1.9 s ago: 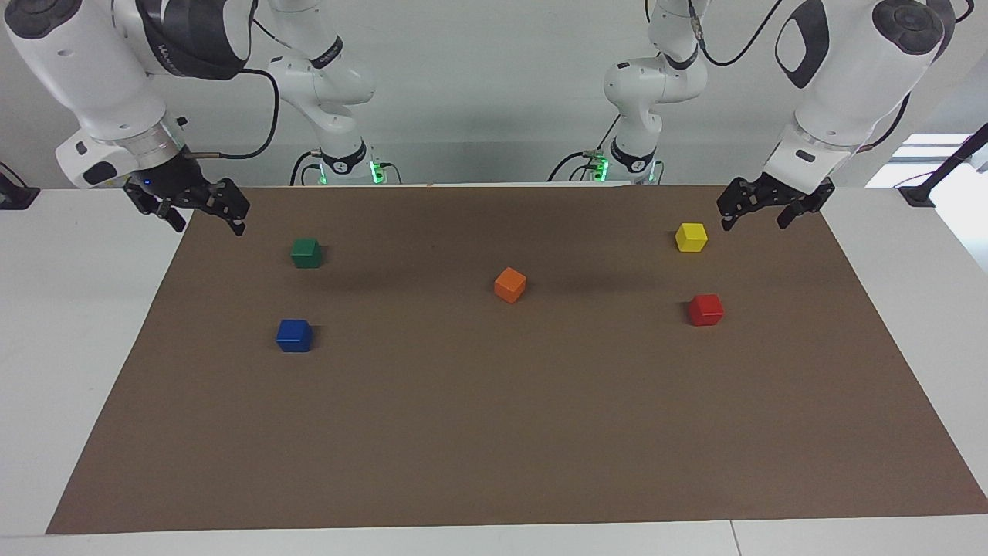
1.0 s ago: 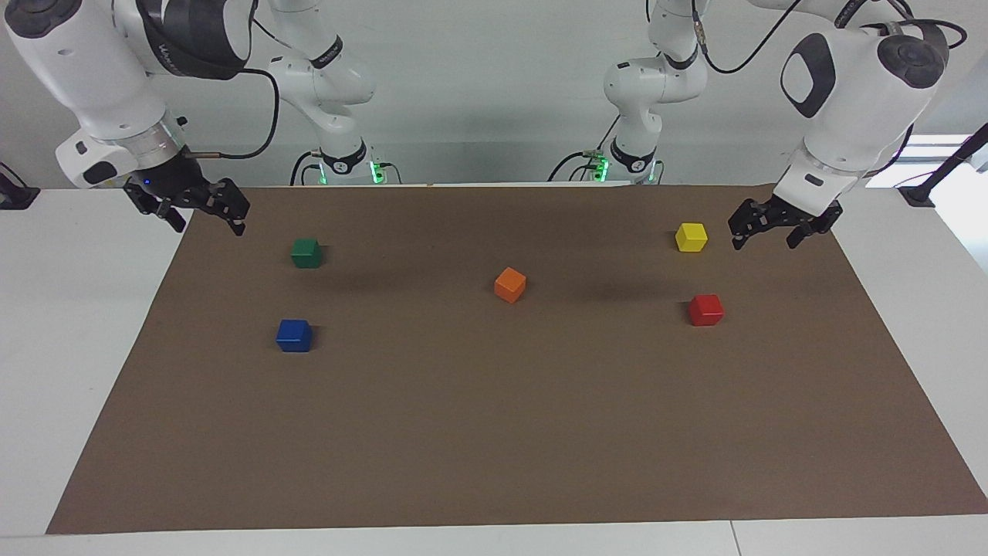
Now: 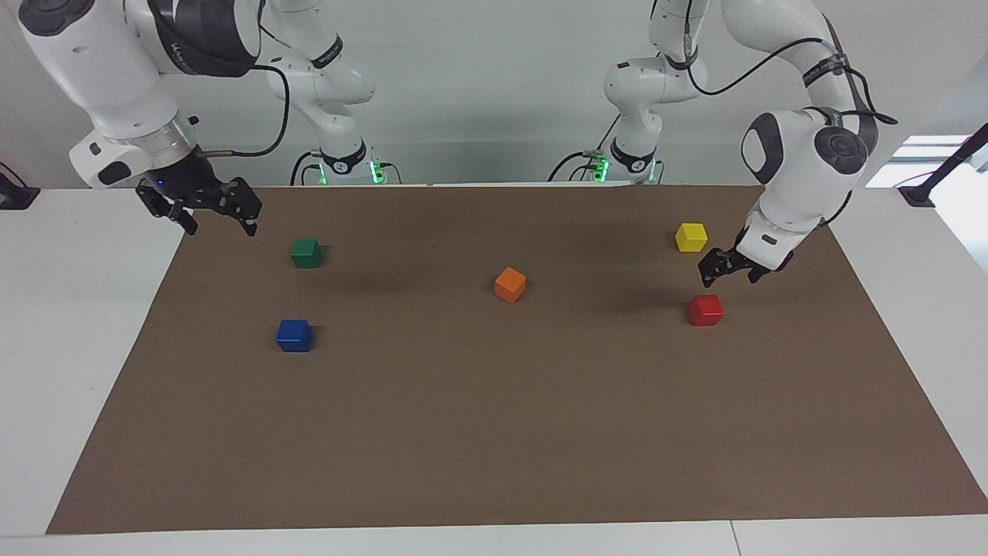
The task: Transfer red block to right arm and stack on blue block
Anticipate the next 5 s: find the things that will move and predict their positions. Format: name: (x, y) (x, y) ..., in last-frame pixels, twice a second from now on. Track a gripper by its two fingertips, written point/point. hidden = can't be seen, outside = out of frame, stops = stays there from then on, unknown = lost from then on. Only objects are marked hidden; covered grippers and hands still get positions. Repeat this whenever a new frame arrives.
red block: (706, 310) (706, 310) (706, 310) (706, 310) (706, 310) (703, 303) (688, 266) (629, 223) (550, 210) (509, 212) (480, 215)
robot's left gripper: (704, 287)/(746, 283) (696, 298)/(736, 293) (697, 307)/(736, 301) (686, 315)/(725, 310) (687, 315)/(718, 311) (692, 312)/(713, 308) (688, 276)/(704, 265) (627, 236)/(632, 217) (547, 224)/(546, 202) (498, 229)/(492, 206) (477, 232)/(466, 208)
robot's right gripper: (208, 235)/(262, 232) (270, 244)/(310, 229) (306, 248)/(326, 222) (344, 234)/(342, 197) (373, 242)/(352, 214) (398, 235)/(375, 206) (412, 234)/(388, 207) (430, 241)/(407, 214) (449, 243)/(428, 217) (454, 246)/(435, 220) (466, 244)/(447, 218)

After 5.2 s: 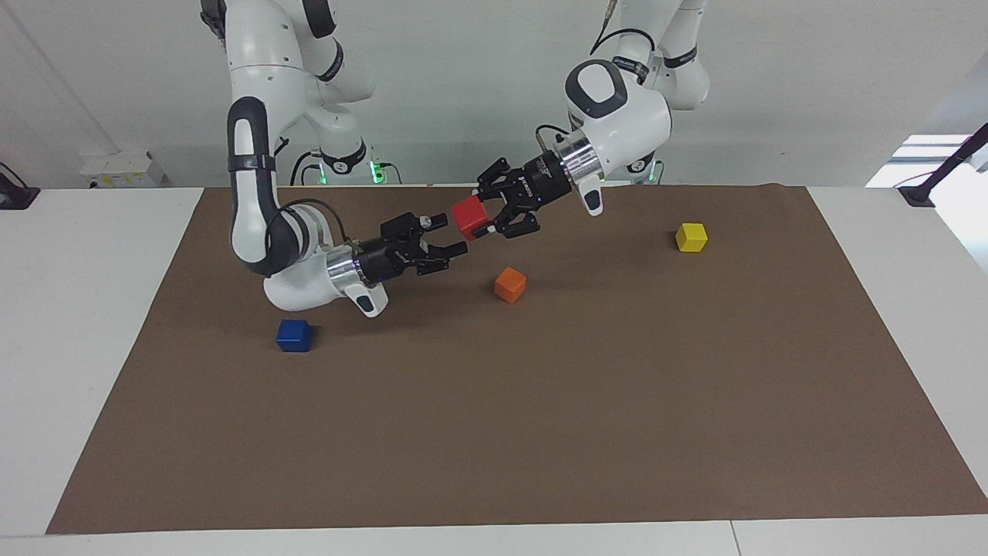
red block: (469, 216) (464, 216) (460, 215) (461, 215) (470, 220) (475, 226) (471, 229) (468, 232) (467, 237) (465, 255) (441, 290)
robot's left gripper: (473, 234)/(462, 209) (467, 234)/(456, 209) (462, 231)/(453, 209) (460, 231)/(452, 208) (472, 238)/(464, 215) (476, 244)/(467, 221) (470, 245)/(460, 223) (470, 246)/(459, 223) (477, 251)/(459, 212) (505, 261)/(485, 220) (568, 268)/(557, 231)
robot's right gripper: (466, 245)/(448, 220) (474, 250)/(458, 224) (479, 249)/(463, 222) (478, 249)/(462, 222) (475, 251)/(459, 223) (475, 252)/(458, 224) (477, 247)/(467, 230) (476, 247)/(466, 231) (475, 252)/(467, 236) (475, 266)/(468, 250) (440, 307)/(448, 293)

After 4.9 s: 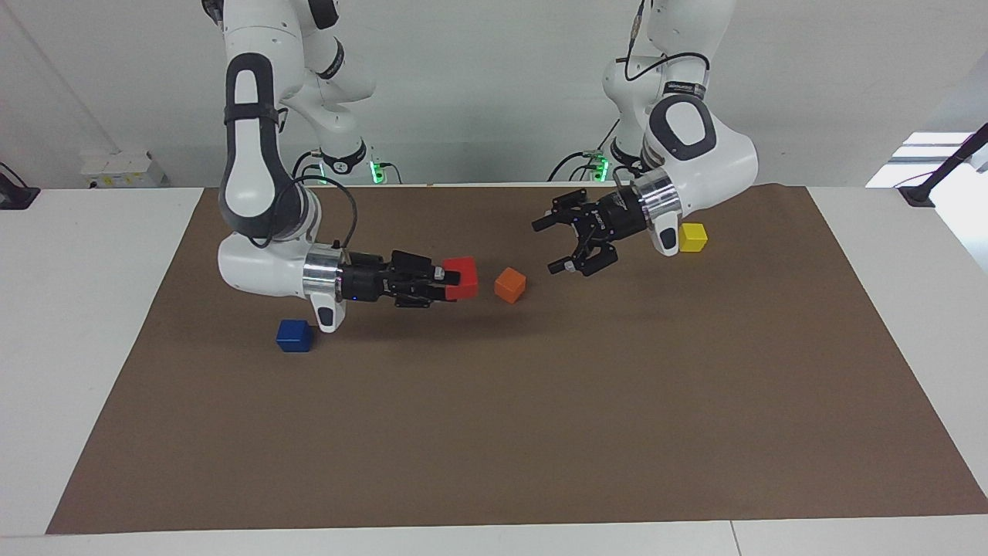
red block: (460, 278) (397, 312) (339, 326) (282, 334) (275, 329) (281, 323) stops
robot's left gripper: (549, 269)/(533, 229) (619, 261)/(623, 233) (659, 262)/(688, 242) (696, 248)/(736, 233) (705, 222)/(750, 211) (717, 231)/(762, 221) (712, 220)/(760, 213) stops
robot's right gripper: (459, 294)/(460, 279) (373, 331)/(392, 320) (281, 345)/(308, 341) (255, 341)/(281, 344) (258, 333)/(284, 339) (268, 328)/(294, 333) stops

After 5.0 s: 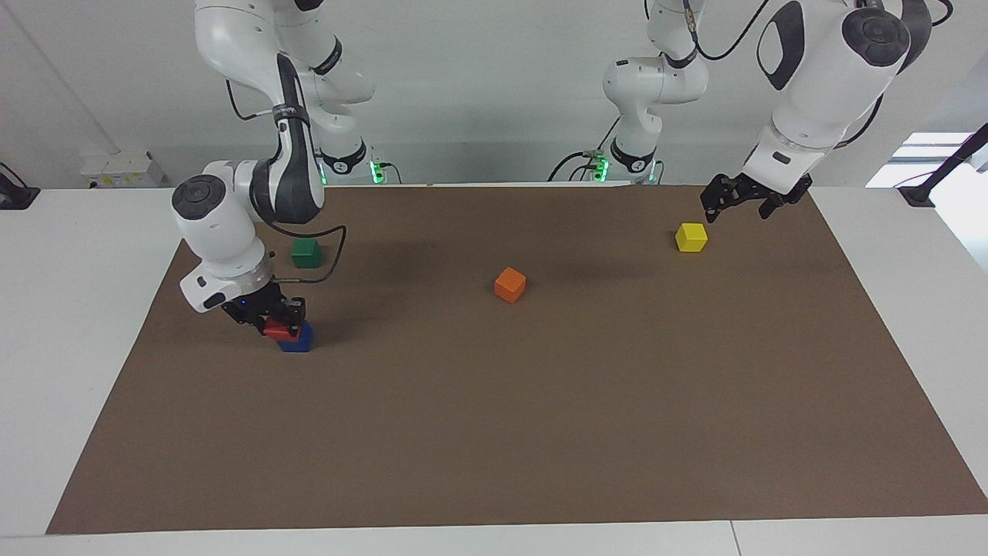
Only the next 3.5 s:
robot's right gripper: (266, 331)/(292, 333) (265, 331)/(293, 332) (256, 327)/(301, 330) (251, 326)/(297, 329) (236, 280)/(287, 282) (221, 217)/(275, 220) (205, 219)/(259, 221) (205, 220)/(259, 222)

